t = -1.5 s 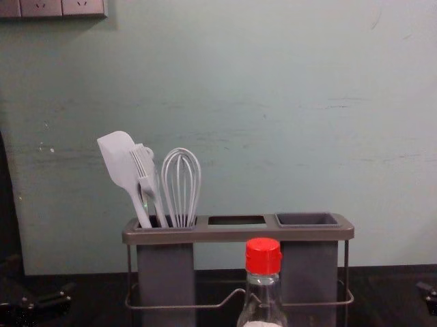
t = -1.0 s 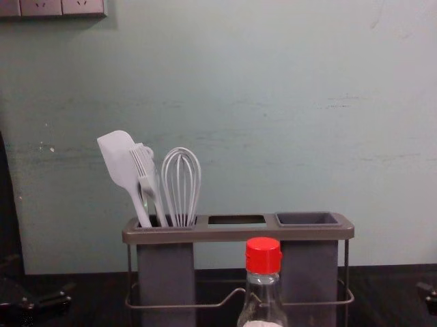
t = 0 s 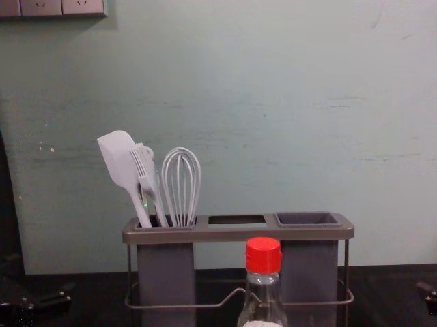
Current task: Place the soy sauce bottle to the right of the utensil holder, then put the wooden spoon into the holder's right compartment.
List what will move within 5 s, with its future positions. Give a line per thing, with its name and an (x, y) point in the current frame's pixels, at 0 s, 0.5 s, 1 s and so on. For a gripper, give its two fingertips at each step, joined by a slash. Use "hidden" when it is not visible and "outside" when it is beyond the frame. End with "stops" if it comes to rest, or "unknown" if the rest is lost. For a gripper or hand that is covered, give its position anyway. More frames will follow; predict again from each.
robot's right gripper: (423, 292)/outside (423, 292)/outside (423, 292)/outside (423, 292)/outside (423, 292)/outside (430, 304)/outside outside (306, 322)/(354, 277) (252, 285)/(301, 251) (223, 272)/(274, 241) (227, 263)/(257, 245)

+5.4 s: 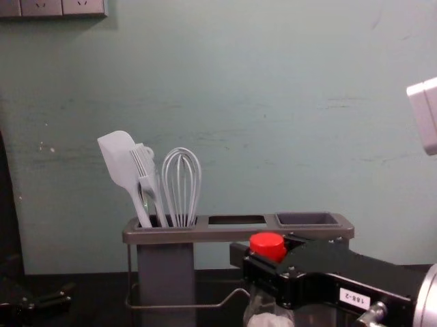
soy sauce bottle with red cap: (268, 283) (320, 274) (419, 272) (419, 272) (411, 270) (395, 269) (386, 272) (378, 274) stops
robot's right gripper: (235, 254)/(256, 242) (285, 226)/(305, 218) (389, 222)/(408, 215) (421, 222)/outside (384, 211)/(403, 206) (376, 207)/(394, 205) (368, 212)/(386, 210) (366, 180)/(404, 177) (387, 187)/(434, 178) (373, 268)/(416, 244) outside/(391, 310)

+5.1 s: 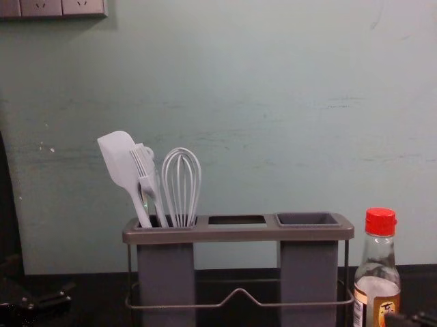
robot's right gripper: outside/(388, 323) outside outside/(388, 326) outside outside outside outside outside outside outside outside

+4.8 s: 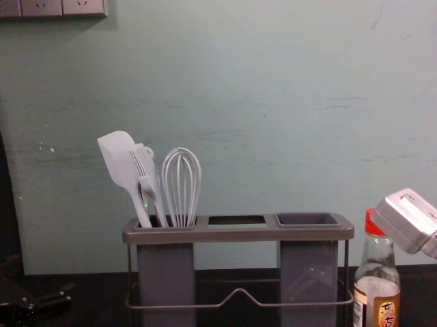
wooden spoon: hidden hidden hidden hidden (375, 240) (383, 210) (383, 209) (363, 188) (332, 153) (300, 118) (287, 121)
robot's right gripper: outside outside outside outside/(360, 321) (338, 224)/(379, 189) (343, 216)/(385, 182) (342, 215)/(385, 182) (329, 174)/(373, 146) (263, 97)/(307, 86) (243, 63)/(284, 61) (228, 66)/(267, 62)

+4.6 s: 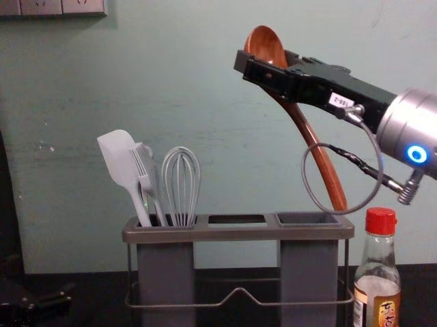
wooden spoon: (294, 111) (286, 124) (278, 136) (281, 156) (283, 177) (292, 223) stops
robot's right gripper: (240, 61)/(281, 59) (225, 70)/(263, 64) (220, 82)/(258, 75) (224, 107)/(262, 98) (230, 121)/(270, 111) (235, 119)/(279, 107) (242, 115)/(287, 103) (316, 81)/(365, 70) (412, 103)/outside (433, 162)/outside (430, 225)/outside

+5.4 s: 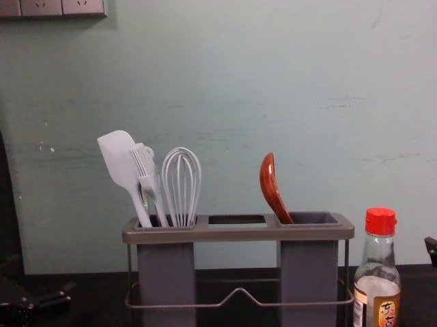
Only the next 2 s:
robot's right gripper: (431, 245)/outside (432, 242)/outside (428, 234)/outside (417, 250)/outside (415, 256)/outside

